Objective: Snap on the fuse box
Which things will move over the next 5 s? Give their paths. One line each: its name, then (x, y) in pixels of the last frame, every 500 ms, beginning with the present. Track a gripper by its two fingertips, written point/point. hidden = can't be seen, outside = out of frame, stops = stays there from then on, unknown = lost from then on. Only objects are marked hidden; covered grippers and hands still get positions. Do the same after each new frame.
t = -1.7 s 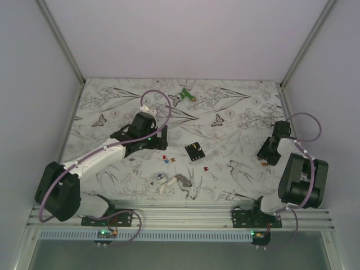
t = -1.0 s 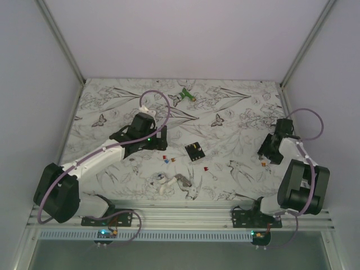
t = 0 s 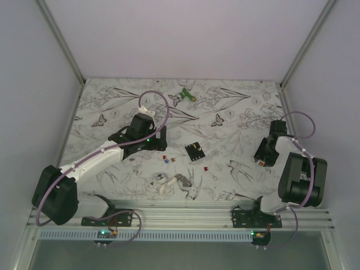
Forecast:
orange blade fuse: (262, 163) (262, 163) (255, 160) (244, 154) (222, 146) (201, 140) (196, 138) hidden (188, 138) (188, 143) (190, 148)
left gripper: (165, 151)/(166, 143) (165, 151)/(166, 143) (167, 150)/(169, 143) (169, 150)/(173, 144) (179, 153)/(185, 146) (191, 154)/(197, 147) (194, 148)/(197, 143) (194, 144)/(195, 140) (188, 142)/(189, 139) (187, 145)/(188, 144) (189, 150)/(189, 148)
right gripper: (254, 160)/(266, 167) (257, 161)/(265, 165) (252, 158)/(257, 162) (242, 152)/(246, 156) (221, 145)/(223, 148) (200, 138)/(202, 141) (195, 137)/(197, 140) (194, 137)/(196, 141) (197, 135)/(204, 143) (196, 139)/(195, 146) (192, 144)/(193, 151)

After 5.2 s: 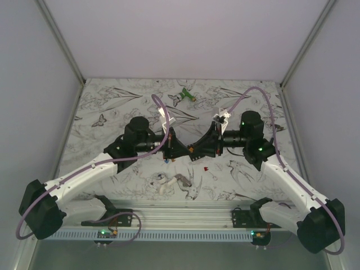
left gripper: (190, 152)/(190, 150) (191, 153)/(191, 150) (191, 154)/(192, 150) (179, 150)/(184, 146) (168, 148)/(177, 143) (165, 147)/(175, 143) stops
right gripper: (191, 146)/(192, 153) (191, 148)/(192, 152) (191, 148)/(192, 151) (194, 146)/(195, 149) (194, 145)/(197, 148) (194, 148)/(198, 150) (195, 150)/(198, 151) (194, 150)/(198, 152) stops

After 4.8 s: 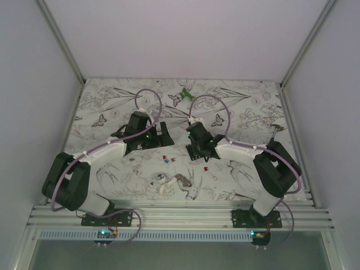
left gripper: (163, 147)/(174, 143) (163, 147)/(174, 143) (163, 147)/(174, 143) (161, 146)/(173, 142) (159, 144)/(171, 140) (159, 144)/(171, 140) (160, 146)/(173, 140) (169, 145)/(177, 140) (174, 144)/(178, 141) (176, 143)/(179, 141) (177, 138)/(178, 136)
right gripper: (194, 154)/(197, 155) (193, 151)/(197, 153) (193, 150)/(197, 153) (192, 152)/(196, 154) (191, 156)/(195, 157) (191, 156)/(195, 157) (191, 156)/(195, 158) (182, 149)/(186, 153) (177, 146)/(180, 149) (175, 144)/(179, 148) (177, 140)/(182, 148)

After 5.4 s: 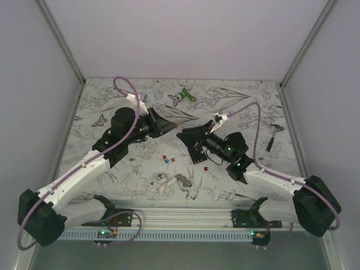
orange blade fuse: (178, 126) (182, 122) (183, 121) (184, 120) (186, 123) (189, 128) (195, 136) hidden hidden hidden hidden
left gripper: (176, 127)/(177, 124) (181, 123)/(181, 120) (182, 122)/(182, 119) (183, 121)/(183, 119) (181, 124)/(182, 121) (178, 129)/(180, 126) (173, 136)/(178, 132) (163, 144)/(172, 140) (155, 149)/(166, 144) (151, 150)/(162, 144) (148, 150)/(157, 144)
right gripper: (182, 130)/(177, 135) (188, 122)/(184, 124) (186, 120)/(184, 123) (186, 119)/(185, 122) (187, 121)/(187, 125) (190, 126)/(191, 129) (197, 133)/(198, 137) (197, 145)/(200, 147) (194, 152)/(198, 154) stops

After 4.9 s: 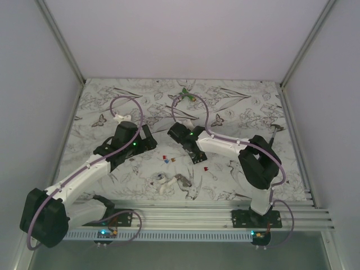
left gripper: (148, 150)/(157, 144) (148, 150)/(157, 144) (148, 150)/(157, 144) (148, 150)/(157, 144) (148, 150)/(157, 144) (147, 150)/(157, 144) (147, 151)/(158, 144) (154, 154)/(166, 149) (170, 158)/(180, 152) (184, 162)/(188, 155) (189, 164)/(192, 155)

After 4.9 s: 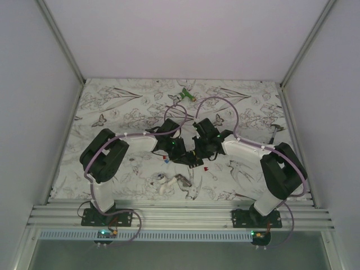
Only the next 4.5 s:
left gripper: (189, 164)/(192, 155) (189, 164)/(192, 155) (185, 158)/(191, 152) (179, 153)/(188, 149) (161, 156)/(176, 150) (158, 156)/(173, 150) (158, 156)/(173, 150) (158, 156)/(173, 150) (157, 156)/(174, 150) (165, 157)/(179, 151)
right gripper: (196, 156)/(200, 157) (197, 156)/(201, 157) (197, 153)/(202, 156) (198, 154)/(204, 157) (200, 165)/(208, 166) (201, 170)/(208, 169) (202, 172)/(208, 171) (202, 171)/(208, 170) (202, 170)/(207, 169) (196, 158)/(200, 159)

